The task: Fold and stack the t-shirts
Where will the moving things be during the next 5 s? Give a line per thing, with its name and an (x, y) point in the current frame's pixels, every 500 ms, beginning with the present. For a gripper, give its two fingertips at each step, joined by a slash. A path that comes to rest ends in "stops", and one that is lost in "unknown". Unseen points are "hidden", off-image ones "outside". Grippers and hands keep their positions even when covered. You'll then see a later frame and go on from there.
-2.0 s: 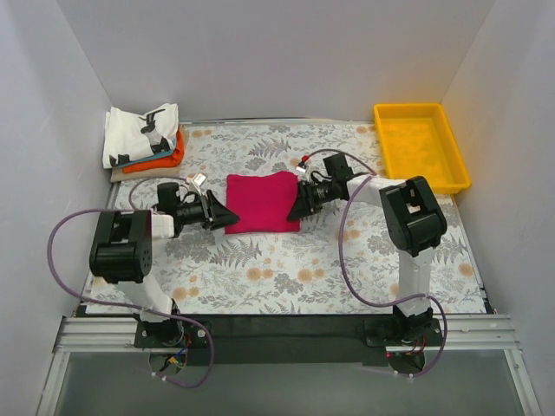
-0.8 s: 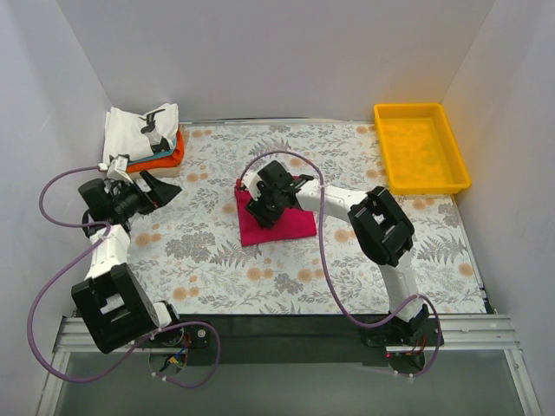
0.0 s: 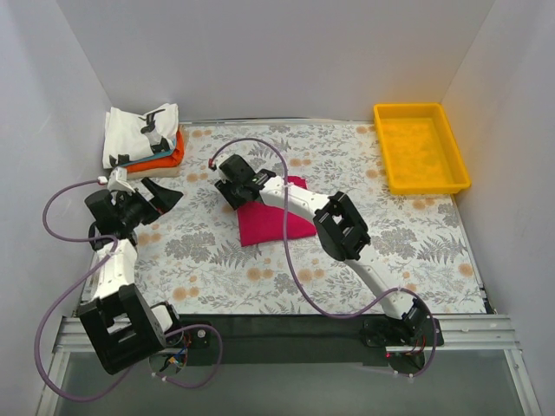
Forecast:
folded magenta t-shirt: (275, 211) (275, 211) (279, 212) (279, 210) (278, 208) (271, 201) (246, 184) (210, 162) (186, 142) (182, 127) (175, 116)
robot's left gripper: (164, 204)/(182, 192) (192, 219)/(207, 208) (222, 225)/(236, 215) (248, 209)/(260, 200) (257, 199)/(264, 191) (260, 190)/(261, 189) (223, 174)/(225, 173) (189, 140)/(192, 140) (172, 115)/(175, 115) (171, 99)/(174, 99) (166, 82)/(170, 82)
robot's right gripper: (233, 203)/(241, 196) (238, 198)/(238, 197) (244, 194)/(244, 194) (244, 190)/(245, 190) (247, 184)/(248, 184) (252, 176)/(260, 174) (305, 137)/(329, 134) (310, 158)/(337, 152) (310, 160)/(337, 154) stops

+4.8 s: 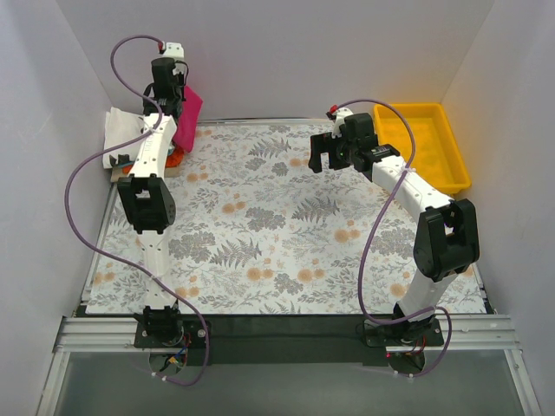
folded magenta t-shirt: (179, 118) (168, 112) (156, 108) (151, 117) (147, 127) (143, 128) stops
robot's left gripper: (169, 88)/(172, 88) (162, 76)/(165, 76) (133, 80)/(137, 80) (131, 115)/(134, 115) (117, 109)/(133, 110) (93, 99)/(110, 99) (109, 128)/(121, 126) (121, 150)/(130, 146) (120, 146)/(121, 146) (111, 151)/(121, 147) (111, 156)/(118, 152)
robot's right gripper: (311, 164)/(337, 158) (311, 164)/(337, 158) (311, 164)/(337, 158) (309, 172)/(334, 166) (308, 175)/(333, 170) (308, 173)/(333, 167) (308, 177)/(332, 170) stops

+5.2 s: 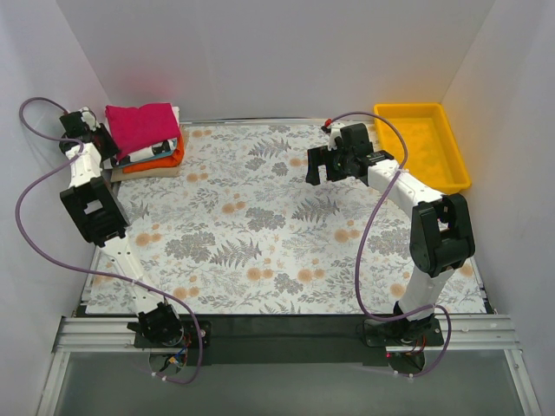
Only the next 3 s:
robot's left gripper: (113, 154)/(120, 150) (116, 151)/(118, 149) (98, 142)/(100, 141) (97, 141)/(109, 136) (108, 107)/(110, 107) (113, 123)/(116, 122) (105, 93)/(133, 88)
robot's right gripper: (308, 179)/(333, 172) (308, 179)/(333, 172) (308, 179)/(332, 173) (308, 180)/(332, 173) (309, 181)/(333, 174) (308, 185)/(332, 178) (316, 175)/(342, 164)

